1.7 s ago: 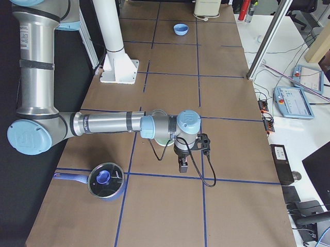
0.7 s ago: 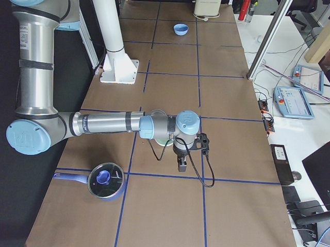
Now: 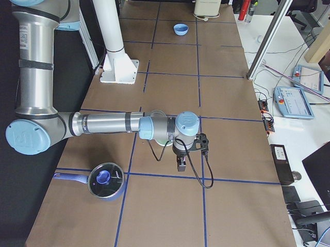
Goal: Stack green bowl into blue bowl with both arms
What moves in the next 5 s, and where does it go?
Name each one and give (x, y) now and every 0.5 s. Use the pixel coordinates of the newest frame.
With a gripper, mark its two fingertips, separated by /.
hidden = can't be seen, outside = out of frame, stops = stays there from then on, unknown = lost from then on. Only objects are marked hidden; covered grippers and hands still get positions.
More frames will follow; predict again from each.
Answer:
blue bowl: (181, 29) (181, 29) (181, 29) (181, 29) (181, 29) (181, 31) (182, 40) (181, 54) (180, 60) (178, 67) (176, 71)
robot's left gripper: outside/(180, 0) outside/(180, 1) (183, 4)/(182, 8) (182, 17)/(181, 20) (178, 26)/(178, 30) (177, 30)/(177, 32) (182, 37)/(182, 37) (177, 62)/(177, 62) (174, 67)/(174, 67) (174, 68)/(174, 68) (173, 69)/(173, 70)

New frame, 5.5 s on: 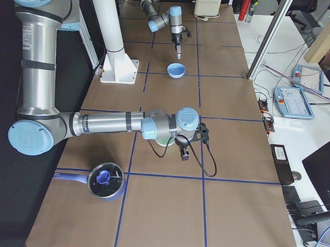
green bowl: (164, 137) (164, 137) (164, 137) hidden hidden hidden hidden (176, 65) (177, 66) (177, 67) hidden
robot's left gripper: (176, 57)/(177, 61) (179, 49)/(180, 51) (179, 48)/(181, 51) (180, 48)/(181, 50) (180, 44)/(181, 46) (180, 39)/(181, 40) stops
robot's right gripper: (179, 140)/(183, 156) (171, 135)/(173, 150) (164, 138)/(164, 151) (164, 144)/(164, 147) (175, 115)/(175, 115) (177, 78)/(177, 79) (173, 68)/(173, 69) (173, 70)/(173, 70) (174, 71)/(174, 71) (174, 72)/(174, 73) (177, 66)/(174, 75)

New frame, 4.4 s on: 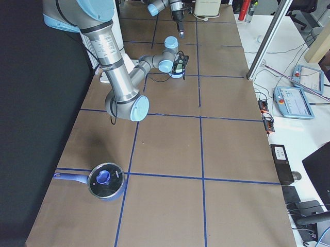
robot's left gripper: (180, 39)/(181, 40) (180, 39)/(181, 40) (180, 38)/(182, 40) (184, 30)/(184, 33) (189, 11)/(186, 16) outside outside stops
robot's right gripper: (175, 72)/(174, 73) (176, 67)/(173, 75) (181, 69)/(177, 79) (187, 99)/(185, 111) (187, 131)/(188, 147) (181, 144)/(182, 161) (180, 146)/(181, 163) (178, 147)/(180, 164) (178, 149)/(179, 166) stops

